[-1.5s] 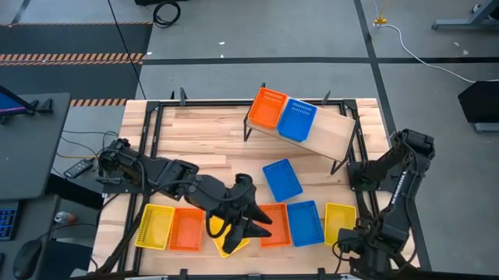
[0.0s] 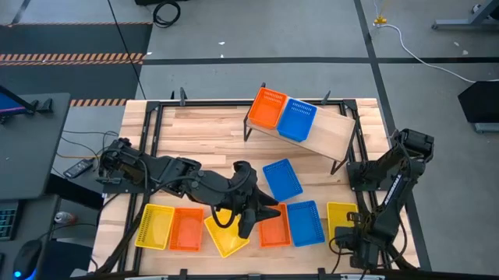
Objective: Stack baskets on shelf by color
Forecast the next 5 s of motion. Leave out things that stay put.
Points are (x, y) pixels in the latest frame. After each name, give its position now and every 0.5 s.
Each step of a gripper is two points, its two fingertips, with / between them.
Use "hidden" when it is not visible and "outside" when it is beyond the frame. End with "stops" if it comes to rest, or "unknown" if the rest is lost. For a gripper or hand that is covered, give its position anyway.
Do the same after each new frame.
yellow basket: (342, 223) (337, 184) (332, 145) (331, 136) stops
robot's left gripper: (278, 203)/(281, 213) (285, 193)/(287, 202) (289, 194)/(289, 205) (284, 211)/(282, 223) (285, 206)/(283, 218) (285, 206)/(283, 218) (280, 204)/(279, 217) (236, 211)/(238, 222) (237, 232)/(242, 242) (265, 246)/(270, 255) (278, 242)/(281, 252)
robot's right gripper: (349, 246)/(349, 246) (346, 218)/(346, 218) (327, 168)/(327, 168) (329, 157)/(329, 157) (333, 156)/(333, 155) (329, 151)/(330, 148) (329, 152)/(331, 148) (320, 166)/(324, 159) (314, 198)/(314, 188) (325, 211)/(323, 201) (335, 200)/(333, 190)

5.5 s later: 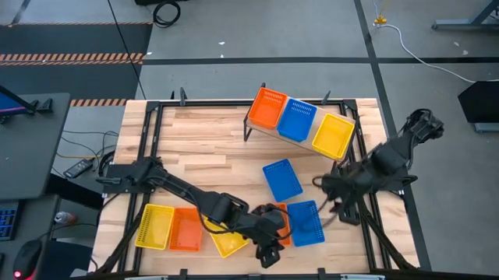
blue basket: (305, 223) (305, 223) (305, 223) (305, 223) (305, 222) (305, 202) (296, 123) (297, 120) stops
robot's left gripper: (280, 238)/(283, 248) (276, 223)/(278, 233) (281, 230)/(283, 240) (281, 229)/(284, 238) (281, 229)/(284, 238) (280, 229)/(283, 239) (275, 228)/(276, 238) (276, 214)/(276, 225) (272, 210)/(271, 222) (270, 207)/(269, 218) (269, 207)/(268, 219)
robot's right gripper: (331, 213)/(330, 203) (329, 239)/(327, 229) (321, 249)/(317, 238) (315, 253)/(312, 241) (317, 242)/(317, 241) (317, 220)/(317, 220) (294, 145)/(294, 145) (295, 128)/(295, 127) (301, 130)/(301, 130) (300, 132)/(301, 129) (296, 137)/(297, 133)

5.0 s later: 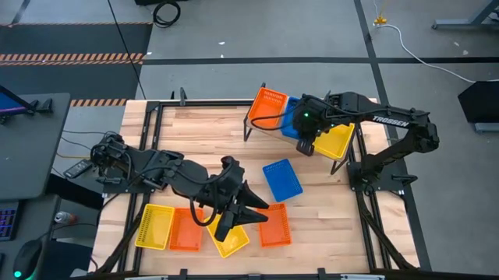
yellow basket: (155, 226) (155, 226) (155, 226) (155, 226) (155, 226) (155, 226) (155, 226) (155, 226) (155, 226) (156, 222) (168, 216)
orange basket: (186, 229) (186, 229) (186, 229) (186, 229) (186, 229) (186, 229) (186, 229) (186, 229) (186, 229) (186, 229) (197, 229)
robot's left gripper: (269, 207)/(268, 219) (268, 210)/(267, 221) (267, 210)/(267, 221) (267, 210)/(267, 221) (243, 204)/(246, 214) (202, 236)/(204, 247) (186, 267)/(186, 278) (159, 262)/(159, 273) (149, 245)/(148, 255) (154, 237)/(153, 247) (165, 242)/(165, 242)
robot's right gripper: (296, 137)/(297, 133) (298, 141)/(300, 133) (298, 143)/(300, 138) (298, 142)/(299, 138) (299, 142)/(301, 136) (304, 166)/(305, 158) (305, 193)/(304, 184) (308, 203)/(308, 195) (310, 207)/(311, 199) stops

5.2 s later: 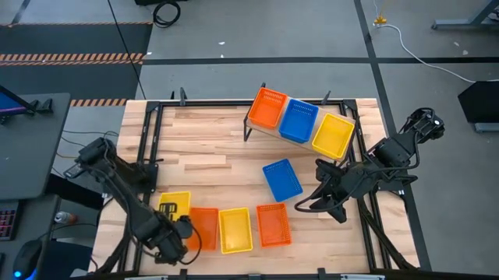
yellow basket: (172, 213) (210, 202) (226, 203) (231, 201) (235, 198) (240, 196) (245, 190) (264, 169) (305, 147) (323, 138) (336, 131)
robot's left gripper: (173, 234)/(173, 235) (207, 224)/(207, 224) (210, 224)/(210, 224) (211, 220)/(211, 220) (214, 215)/(214, 215) (221, 209)/(221, 210) (234, 186)/(226, 196) (235, 164)/(229, 178) (242, 145)/(240, 158) (246, 136)/(246, 149) (248, 131)/(248, 144)
robot's right gripper: (310, 208)/(311, 199) (305, 193)/(308, 186) (282, 186)/(286, 181) (252, 191)/(256, 188) (247, 191)/(251, 188) (247, 191)/(250, 189) (249, 186)/(249, 186) (266, 161)/(266, 161) (311, 133)/(311, 133) (340, 118)/(340, 118) (349, 113)/(349, 113)

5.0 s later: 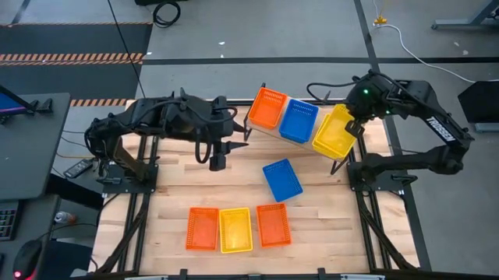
robot's left gripper: (248, 131)/(248, 144) (250, 129)/(251, 141) (249, 126)/(250, 139) (249, 125)/(250, 138) (249, 125)/(250, 137) (248, 125)/(250, 138) (227, 108)/(230, 119) (220, 105)/(223, 117) (219, 102)/(222, 114) (218, 103)/(222, 115) (222, 119)/(225, 130)
robot's right gripper: (349, 113)/(349, 113) (344, 114)/(344, 114) (342, 115)/(345, 110) (331, 133)/(335, 128) (327, 154)/(331, 150) (321, 159)/(327, 157) (324, 163)/(332, 162) (324, 159)/(332, 160) (326, 159)/(334, 160) (327, 155)/(335, 156) (310, 168)/(316, 167)

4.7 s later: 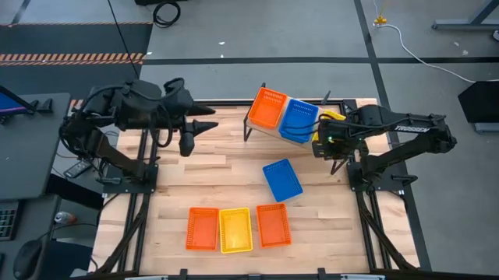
robot's left gripper: (216, 112)/(219, 123) (229, 128)/(233, 138) (251, 152)/(250, 162) (247, 159)/(249, 167) (249, 182)/(250, 190) (249, 182)/(252, 190) (248, 205)/(250, 214) (246, 225)/(246, 235) (244, 243)/(244, 254) (284, 242)/(285, 253) (279, 244)/(279, 255)
robot's right gripper: (325, 160)/(333, 160) (289, 169)/(293, 166) (286, 180)/(290, 175) (303, 192)/(305, 186) (306, 197)/(307, 190) (307, 198)/(307, 190) (301, 211)/(301, 203) (312, 228)/(313, 220) (318, 241)/(320, 235) (348, 250)/(349, 242) (356, 255)/(357, 247)

